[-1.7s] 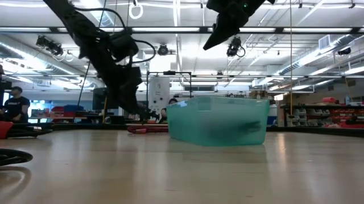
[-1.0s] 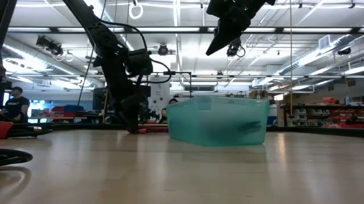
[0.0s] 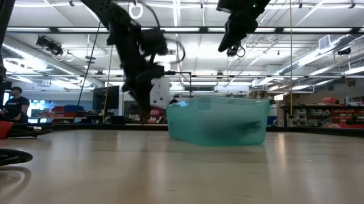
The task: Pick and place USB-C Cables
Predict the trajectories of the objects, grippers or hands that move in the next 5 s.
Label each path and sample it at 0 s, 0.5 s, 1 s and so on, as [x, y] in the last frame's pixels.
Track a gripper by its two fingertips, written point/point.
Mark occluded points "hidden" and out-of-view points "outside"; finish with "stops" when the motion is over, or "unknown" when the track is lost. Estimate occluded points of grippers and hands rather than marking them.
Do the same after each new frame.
red bundled cable: [160, 113] [186, 82] [208, 73] [217, 95] [218, 111] [221, 120] stops
robot's left gripper: [150, 112]/[150, 112] [169, 73]/[169, 73] [182, 68]/[181, 68] [186, 98]/[185, 98] [186, 96]/[183, 98] [187, 95]/[179, 101] [186, 91]/[179, 98] [176, 82]/[171, 89] [103, 94]/[99, 99] [59, 87]/[55, 92] [39, 113]/[35, 116]
robot's right gripper: [220, 51]/[219, 51] [231, 34]/[231, 34] [231, 31]/[231, 32] [229, 36]/[228, 36] [228, 38]/[228, 38] [228, 36]/[227, 37] [228, 36]/[227, 37] [231, 47]/[229, 47] [233, 60]/[231, 60] [230, 58]/[229, 58] [229, 57]/[228, 57]

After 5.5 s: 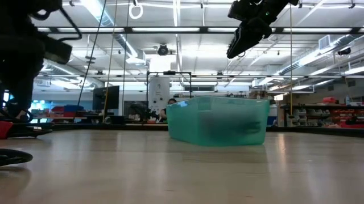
black cable with red strap: [8, 130] [8, 130] [8, 130] [9, 129] [52, 114] [129, 58] [165, 55] [184, 54] [205, 67] [216, 120] [216, 120]
robot's left gripper: [26, 109]/[27, 108] [18, 118]/[20, 120] [14, 131]/[12, 135] [13, 140]/[11, 143] [59, 121]/[58, 122] [136, 63]/[136, 62] [172, 58]/[171, 59] [190, 62]/[189, 63] [210, 69]/[208, 71] [217, 75]/[215, 82] [206, 67]/[201, 74]

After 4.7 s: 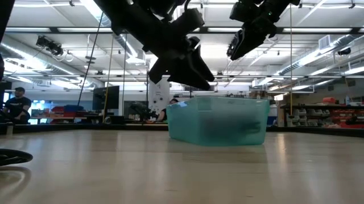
black bundled cable: [5, 157] [5, 157] [5, 157] [5, 157] [5, 157] [15, 152] [86, 105] [178, 48] [212, 62] [216, 87] [218, 95]
robot's left gripper: [215, 79]/[210, 87] [183, 40]/[180, 39] [79, 41]/[79, 22] outside outside outside [98, 103]/[98, 104] [178, 56]/[177, 56] [213, 67]/[211, 67] [218, 93]/[215, 94] [221, 92]/[213, 96]
robot's right gripper: [234, 59]/[231, 59] [234, 59]/[232, 59] [233, 57]/[231, 58] [230, 55]/[228, 56] [230, 53]/[228, 55] [230, 53]/[229, 55] [234, 60]/[233, 60] [245, 68]/[244, 68] [254, 70]/[252, 70] [253, 67]/[252, 67] [252, 66]/[251, 67]

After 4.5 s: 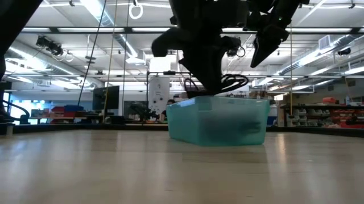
red bundled cable: [221, 120] [221, 120] [221, 120] [221, 120] [221, 120] [217, 121] [215, 121] [200, 123] [193, 122] [197, 120] [198, 120]
black cable with red strap: [216, 120] [216, 120] [216, 120] [216, 120] [216, 120] [213, 121] [210, 121] [196, 123] [184, 121] stops
black bundled cable: [216, 87] [218, 95] [219, 103] [221, 112] [221, 112] [217, 112] [214, 111] [202, 105] [185, 105] [182, 107] [184, 108]
translucent teal plastic bin: [217, 121] [217, 121] [217, 121] [217, 121] [217, 121] [213, 121] [212, 121] [197, 120] [188, 120] [191, 121] [193, 121]
robot's left gripper: [218, 93]/[215, 94] [221, 92]/[213, 96] [194, 88]/[204, 87] [170, 91]/[185, 92] [169, 94]/[190, 93] [164, 113]/[185, 114] [165, 114]/[179, 114] [171, 114]/[172, 114] [174, 114]/[175, 115] [185, 113]/[185, 113] [192, 112]/[192, 113]
robot's right gripper: [253, 67]/[252, 67] [252, 66]/[251, 67] [257, 69]/[258, 70] [260, 71]/[261, 71] [247, 64]/[247, 65] [247, 63]/[247, 65] [247, 63]/[247, 65] [246, 63]/[246, 64] [246, 63]/[246, 65] [251, 68]/[251, 70] [252, 68]/[252, 70]

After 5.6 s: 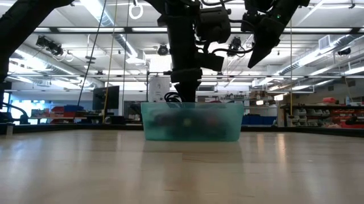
black bundled cable: [184, 108] [184, 108] [181, 112] [179, 114] stops
robot's left gripper: [193, 112]/[193, 113] [192, 112]/[192, 113] [192, 112]/[192, 113] [192, 109]/[192, 113] [192, 90]/[193, 94] [200, 62]/[204, 60] [225, 27]/[227, 21] outside outside outside outside
robot's right gripper: [249, 65]/[249, 67] [249, 65]/[249, 67] [249, 65]/[249, 67] [249, 65]/[249, 67] [249, 65]/[249, 67] [261, 75]/[260, 78] [253, 61]/[252, 65] [265, 21]/[263, 27] outside/[266, 7] outside outside

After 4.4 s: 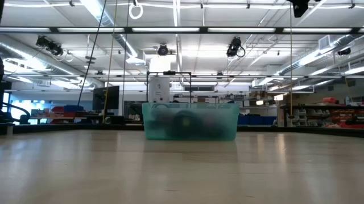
robot's left gripper: outside outside outside [114, 24]/[112, 18] [111, 46]/[107, 41] [109, 60]/[107, 55] [108, 69]/[106, 65] [108, 69]/[106, 65] [108, 69]/[106, 65] [108, 67]/[106, 63] [108, 66]/[106, 63]
robot's right gripper: outside outside outside [268, 15]/[264, 22] [277, 14]/[270, 22] [272, 51]/[268, 58] [277, 53]/[272, 59] [278, 57]/[273, 62] stops

